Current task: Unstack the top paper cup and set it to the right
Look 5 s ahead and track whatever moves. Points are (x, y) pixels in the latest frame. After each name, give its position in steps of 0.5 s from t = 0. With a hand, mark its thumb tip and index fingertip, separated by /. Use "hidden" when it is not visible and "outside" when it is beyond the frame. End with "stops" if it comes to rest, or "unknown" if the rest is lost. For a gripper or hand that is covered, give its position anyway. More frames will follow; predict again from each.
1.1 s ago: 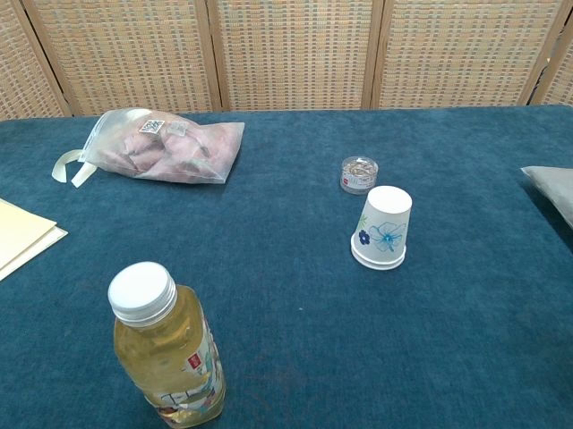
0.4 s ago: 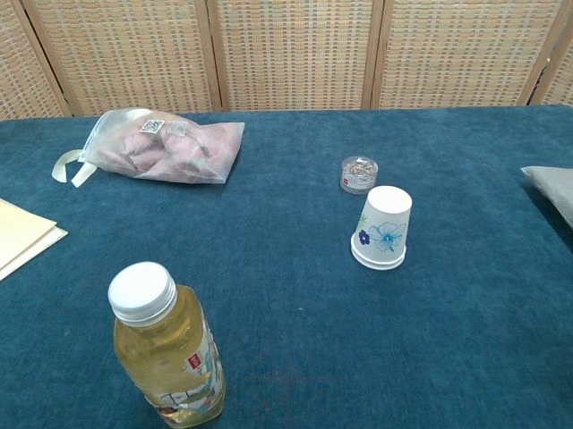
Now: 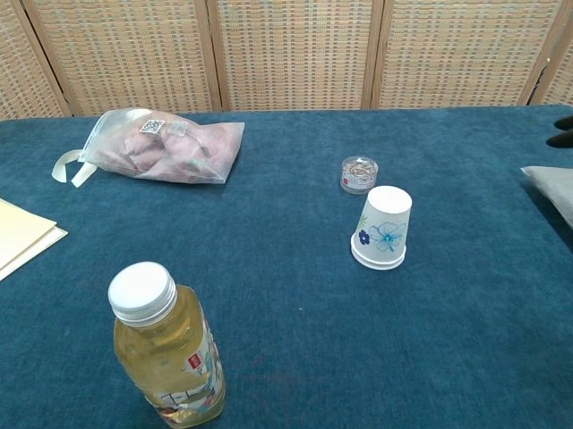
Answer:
silver robot hand with black fingers: (571, 268)/(547, 143) (528, 243)/(437, 116) (442, 250)/(364, 152) (412, 231)/(351, 164) (410, 214)/(363, 163) (410, 216)/(370, 170) (409, 219)/(373, 175) (409, 221)/(376, 180) (409, 223)/(376, 183) (408, 224)/(374, 186) (406, 227)/(371, 189)

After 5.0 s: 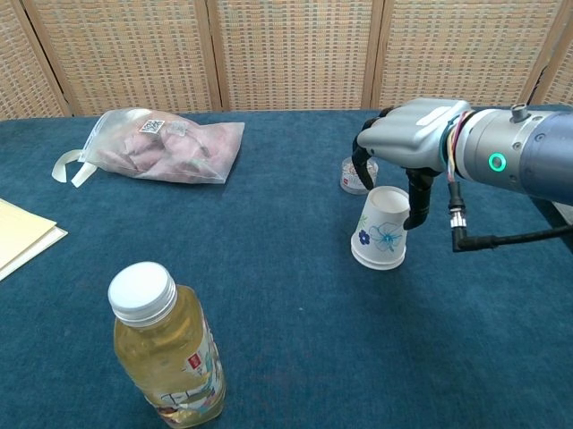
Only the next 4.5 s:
white paper cup with blue flower: (382, 225) (381, 224) (383, 204) (394, 180) (414, 149) (456, 142) (474, 181) (482, 215) (489, 227) (489, 228)
white paper cup with green flower: (381, 231) (380, 230) (381, 213) (382, 217) stops
silver robot hand with black fingers: (406, 227)/(371, 189) (403, 224)/(375, 188) (406, 204)/(376, 168) (417, 180)/(384, 144) (438, 147)/(403, 112) (480, 140)/(447, 104) (499, 179)/(468, 145) (509, 213)/(467, 171) (525, 218)/(457, 147) (538, 200)/(465, 89)

